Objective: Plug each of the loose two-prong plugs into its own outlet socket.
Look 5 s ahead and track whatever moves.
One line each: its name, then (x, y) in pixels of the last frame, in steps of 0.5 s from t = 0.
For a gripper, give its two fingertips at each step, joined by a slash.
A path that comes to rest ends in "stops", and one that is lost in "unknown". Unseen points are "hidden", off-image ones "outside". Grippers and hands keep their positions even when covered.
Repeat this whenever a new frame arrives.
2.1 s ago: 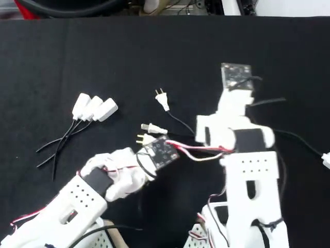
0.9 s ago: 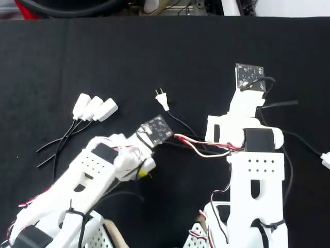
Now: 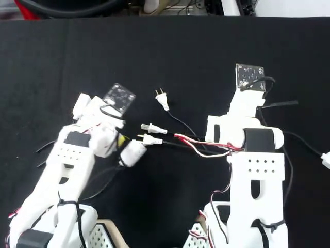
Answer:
white socket with black cord: (133, 153) (136, 156) hidden hidden hidden hidden hidden (168, 180) (167, 173) (165, 165) (162, 160)
left gripper: (126, 138)/(109, 131) (129, 152)/(115, 143) (146, 164)/(132, 155) (146, 161)/(133, 152) (143, 169)/(133, 159) (158, 180)/(151, 167) (168, 184)/(160, 170) (174, 187)/(166, 174) (171, 176)/(162, 164) (163, 164)/(151, 153) (145, 159)/(132, 148)
right gripper: (236, 127)/(244, 128) (236, 126)/(244, 127) (236, 126)/(244, 127) (236, 126)/(244, 127) (237, 126)/(245, 127) (255, 134)/(263, 136) (259, 135)/(267, 137) (260, 135)/(268, 137) (260, 135)/(269, 137) (260, 135)/(268, 137) (247, 137)/(255, 139)

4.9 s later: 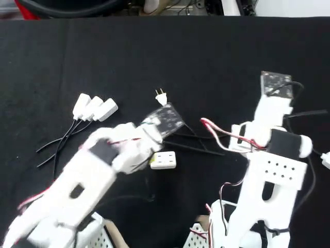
white socket with black cord: (162, 160) (162, 160) (162, 160) (163, 161) (167, 163) (167, 164) (191, 168) (247, 176) (273, 180) (273, 181) (271, 182)
left gripper: (153, 160)/(141, 147) (113, 157)/(96, 152) (109, 160)/(93, 153) (109, 160)/(93, 153) (109, 160)/(92, 154) (107, 161)/(90, 154) stops
right gripper: (258, 134)/(266, 136) (204, 150)/(212, 149) (189, 154)/(197, 153) (185, 154)/(193, 153) (178, 158)/(186, 157) (176, 158)/(185, 157) (202, 160)/(211, 160) (265, 169)/(272, 172) (293, 175)/(299, 180) (290, 177)/(296, 182) (286, 179)/(292, 184)

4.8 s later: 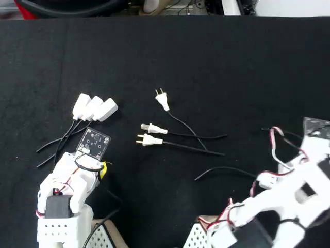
left gripper: (106, 162)/(90, 155) (106, 162)/(90, 155) (106, 162)/(90, 155) (106, 162)/(90, 155) (106, 162)/(90, 155) (106, 162)/(90, 155) (106, 162)/(90, 155) (104, 162)/(88, 155) (103, 162)/(86, 155) (103, 169)/(87, 161) (103, 173)/(88, 165)
right gripper: (288, 178)/(294, 183) (282, 180)/(288, 185) (283, 182)/(289, 186) (303, 188)/(308, 194) (317, 192)/(322, 199) outside outside outside (240, 116)/(248, 118) (202, 111)/(210, 111) (166, 111)/(174, 111)

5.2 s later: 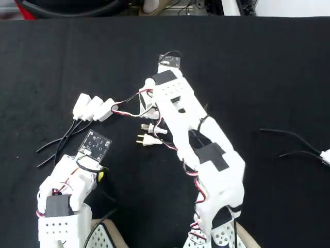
white plug with silver prongs: (154, 129) (154, 129) (153, 132) (147, 140) (142, 145) (139, 147) (138, 147) (145, 145) (157, 142) (167, 139) (167, 139)
white plug with brass prongs: (150, 140) (150, 140) (149, 142) (147, 150) (145, 157) (144, 159) (144, 159) (147, 162) (151, 168) (154, 172) (154, 172)
right gripper: (159, 114)/(167, 114) (156, 123)/(164, 124) (154, 126)/(162, 127) (147, 132)/(155, 133) (155, 125)/(164, 126) (151, 128)/(160, 129) (146, 135)/(154, 136) (151, 134)/(160, 134) (161, 128)/(169, 129) (168, 125)/(177, 125) (164, 132)/(173, 133)

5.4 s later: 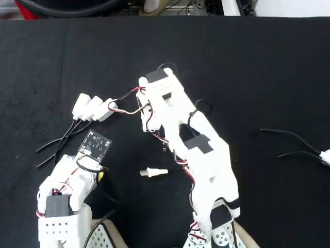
white plug with silver prongs: (167, 138) (166, 136) (166, 134) (169, 134) (170, 134) (168, 134) (167, 134) (164, 133) (155, 130) (139, 116) (132, 130)
left gripper: (103, 173)/(88, 165) (103, 173)/(88, 165) (103, 173)/(88, 165) (103, 173)/(88, 165) (103, 173)/(88, 165) (103, 173)/(88, 165) (103, 173)/(88, 165) (103, 173)/(88, 165) (104, 174)/(90, 166) (122, 166)/(101, 159) (127, 153)/(98, 149)
right gripper: (161, 138)/(170, 138) (162, 136)/(170, 137) (162, 135)/(170, 135) (165, 133)/(173, 133) (166, 132)/(174, 133) (165, 132)/(173, 132) (164, 131)/(172, 131) (161, 129)/(168, 129) (149, 124)/(156, 123) (138, 116)/(146, 114) (128, 129)/(136, 126)

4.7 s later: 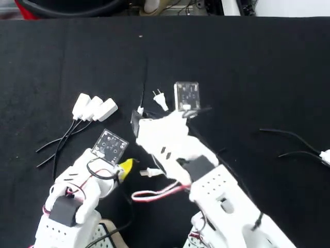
white plug with silver prongs: (139, 116) (128, 139) (124, 138) hidden hidden hidden hidden hidden hidden hidden hidden
left gripper: (133, 159)/(105, 153) (124, 149)/(93, 147) (119, 142)/(87, 145) (110, 152)/(84, 152) (98, 175)/(85, 166) stops
right gripper: (136, 115)/(143, 112) (123, 139)/(131, 135) (120, 138)/(128, 135) (135, 138)/(143, 135) (163, 139)/(171, 136) (164, 140)/(171, 136) (166, 141)/(172, 137) (166, 141)/(173, 137) (167, 141)/(173, 136) stops

